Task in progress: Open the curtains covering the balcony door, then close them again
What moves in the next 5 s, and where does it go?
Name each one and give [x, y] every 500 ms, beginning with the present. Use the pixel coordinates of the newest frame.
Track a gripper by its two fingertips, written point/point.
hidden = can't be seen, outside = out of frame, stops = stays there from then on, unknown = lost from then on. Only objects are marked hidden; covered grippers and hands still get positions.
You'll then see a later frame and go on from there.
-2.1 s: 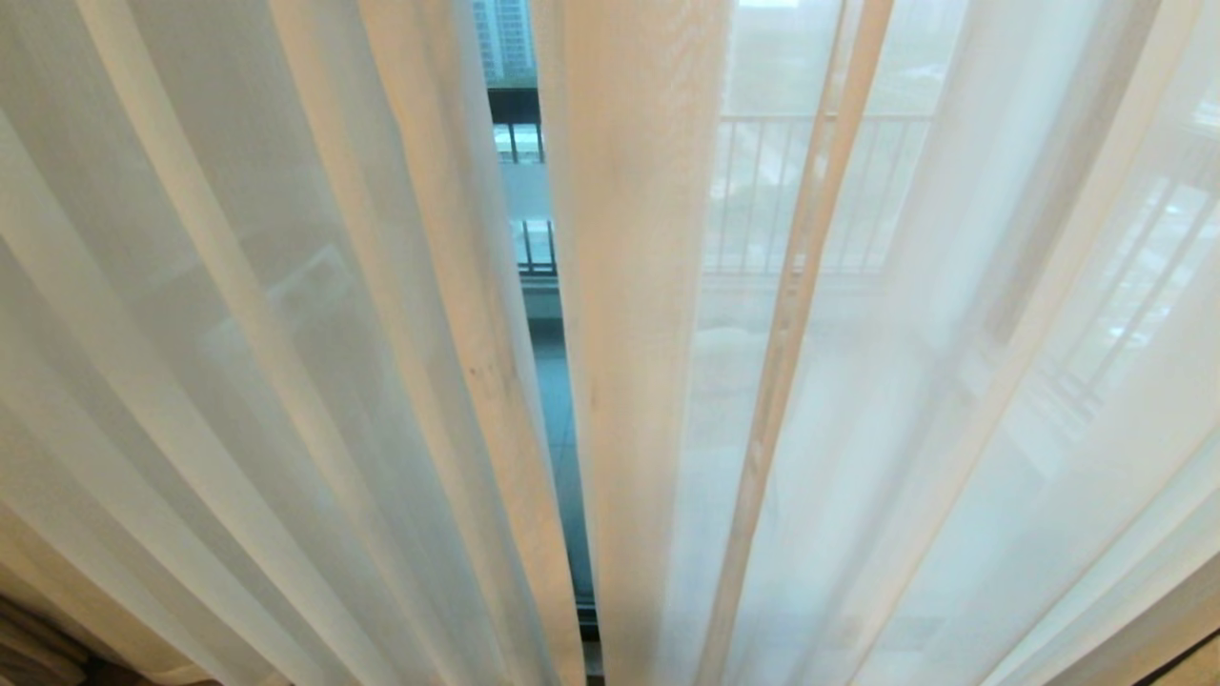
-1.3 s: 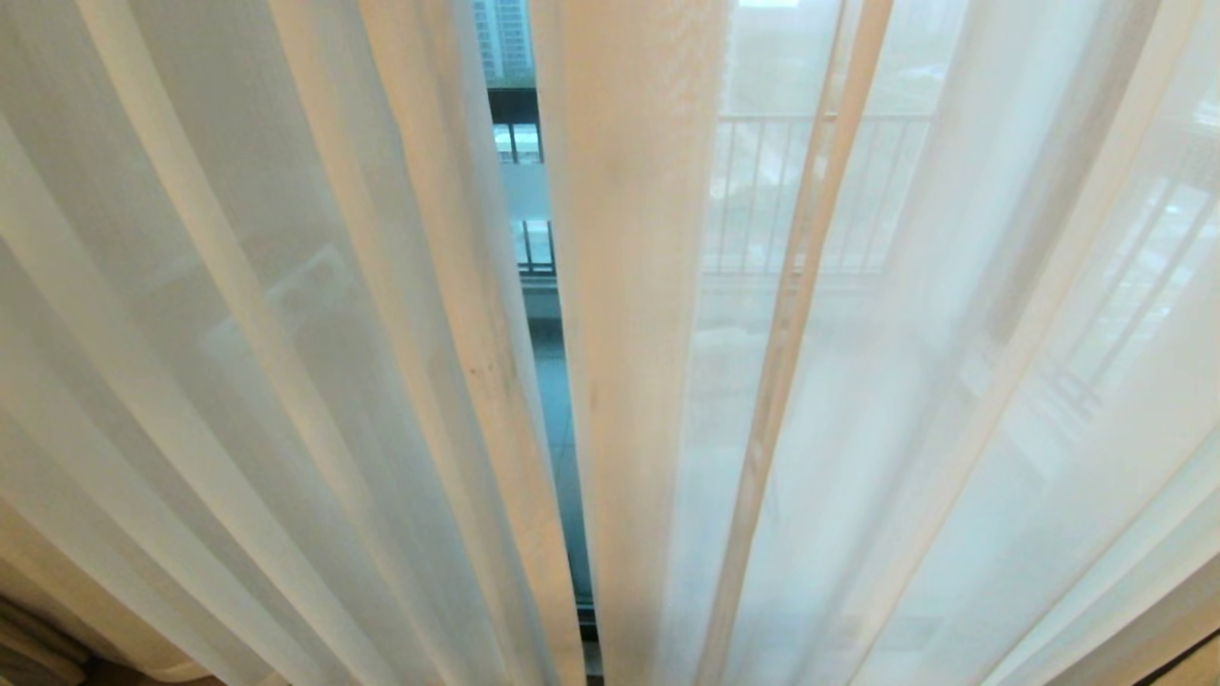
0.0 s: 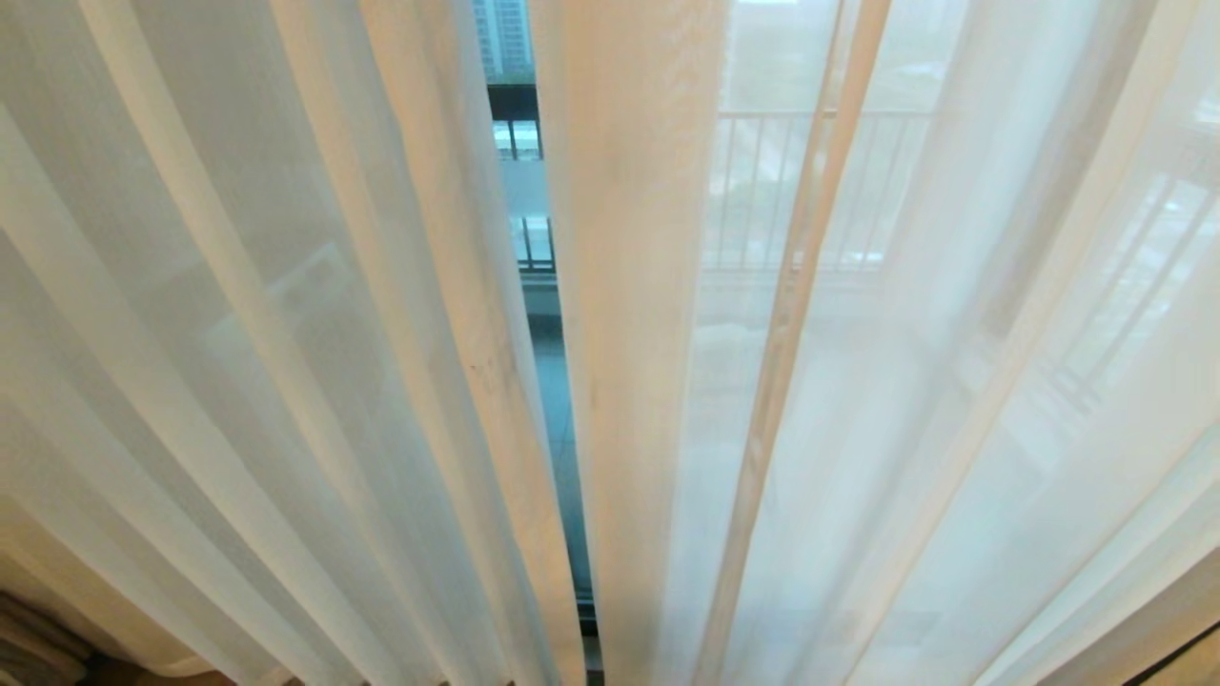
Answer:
tan blackout curtain: [1169, 636] [1144, 610] [1144, 610] [1139, 608] [1125, 598] [1115, 577] [1102, 556] [1089, 531] [1079, 506] [1073, 489] [1072, 484]
tan blackout curtain: [34, 644] [36, 629] [36, 629] [38, 621] [31, 619] [23, 619] [14, 619] [7, 614] hidden hidden hidden

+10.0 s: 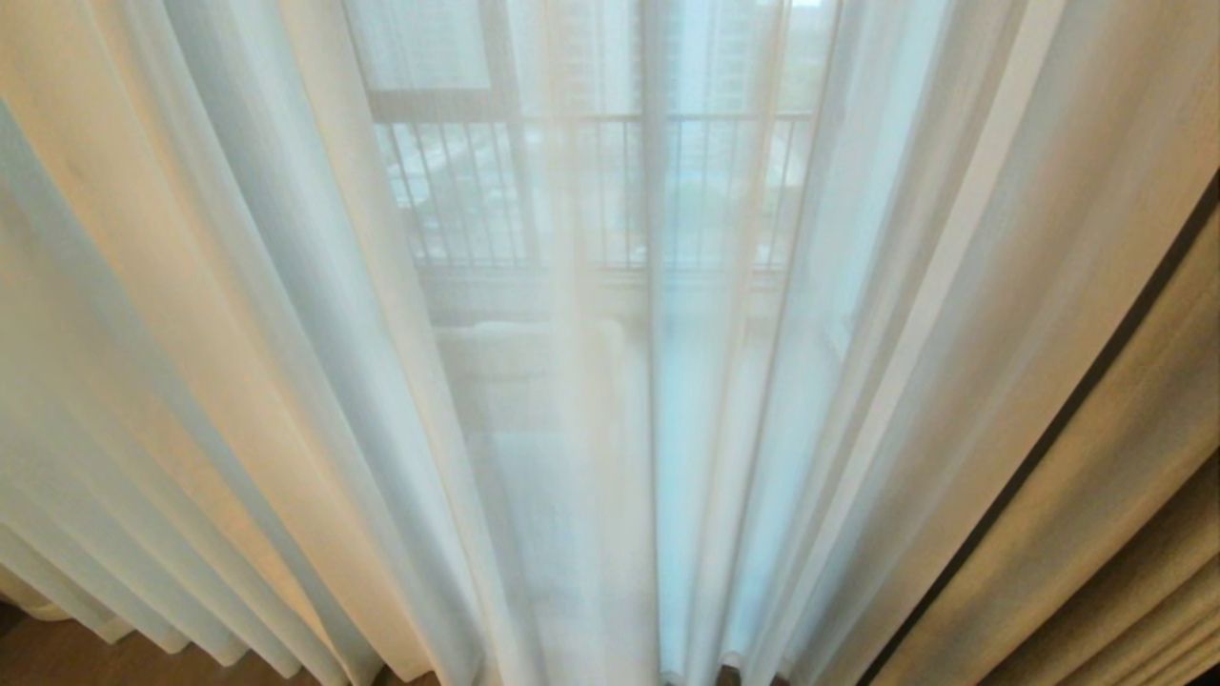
tan blackout curtain: [1071, 476] [1071, 476] [1072, 476] [1075, 478] [1078, 481] [1079, 482] [1079, 482] [1080, 478] [1081, 471] [1064, 427] [1030, 387]
robot's right gripper: outside outside outside outside [1198, 113]/outside outside outside outside outside outside outside

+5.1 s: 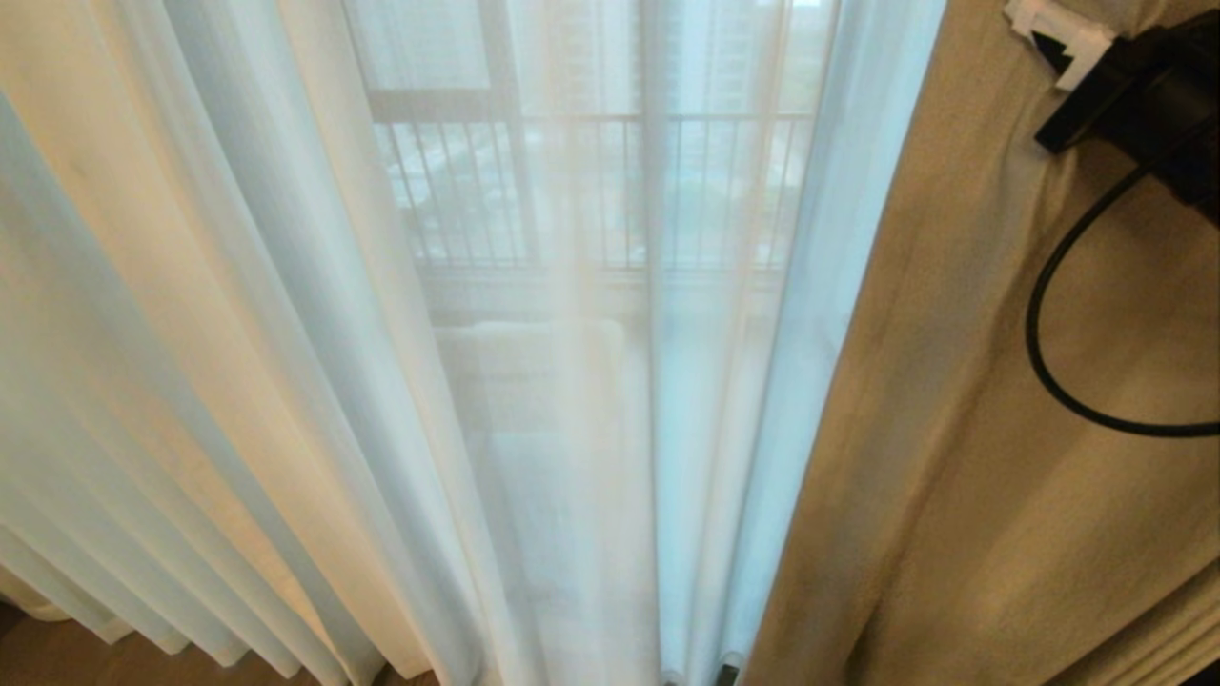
tan blackout curtain: [1020, 377] [982, 359] [944, 351] [913, 346] [906, 345] [918, 347] [933, 349] [930, 347] [927, 344] [902, 337] [870, 329]
tan blackout curtain: hidden hidden hidden hidden hidden [12, 626] [19, 625] [25, 630] [31, 635] [37, 632] [44, 627]
robot's right gripper: outside outside [677, 33]/[682, 30] [566, 82]/[571, 80] [562, 94]/[567, 91] [593, 80]/[599, 76] [605, 64]/[683, 23] [657, 104]/[764, 41] [774, 179]/[888, 91] [942, 273]/[1025, 172] [1120, 334]/[1123, 329]

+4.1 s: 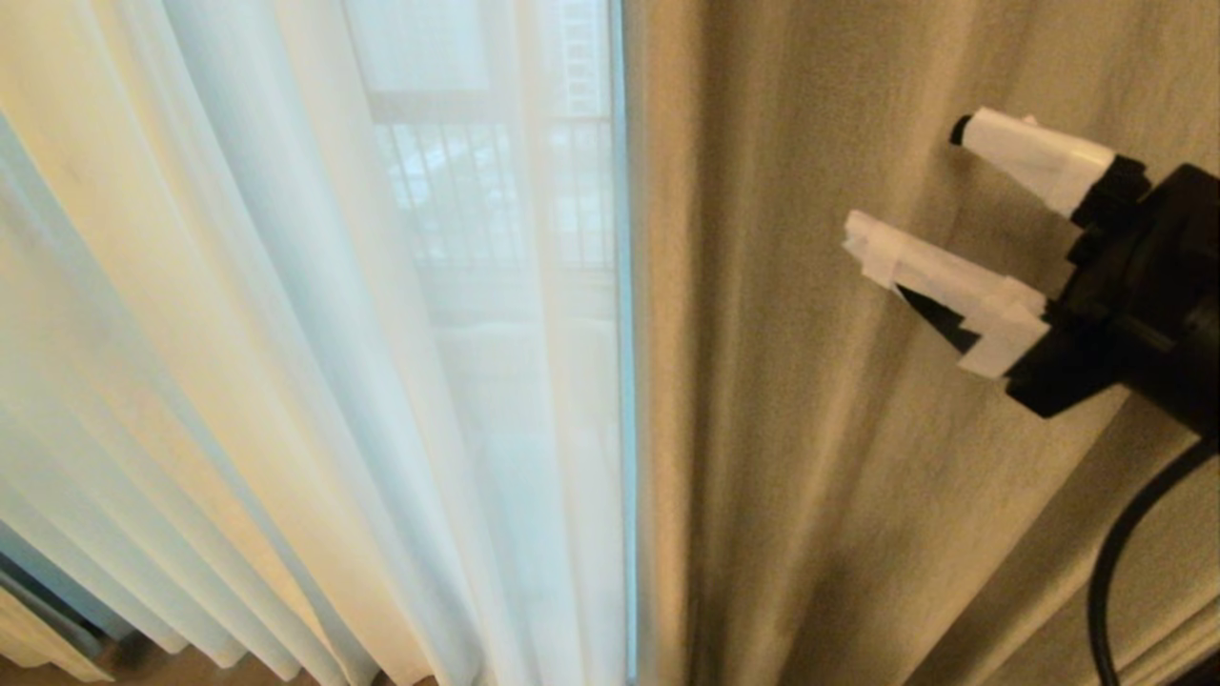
tan blackout curtain: [926, 343] [894, 335] [861, 327] [822, 318] [770, 312] [730, 310] [699, 310] [675, 312] [655, 318] stops
tan blackout curtain: [32, 636] [39, 631] [46, 626] [54, 620] [63, 611] [71, 604] [79, 593] [87, 579] [96, 567] [102, 557] [106, 549]
robot's right gripper: [818, 206]/[931, 108] [992, 293]/[1053, 207] [1150, 340]/[1152, 337] outside [1210, 592]/[1213, 591] outside outside stops

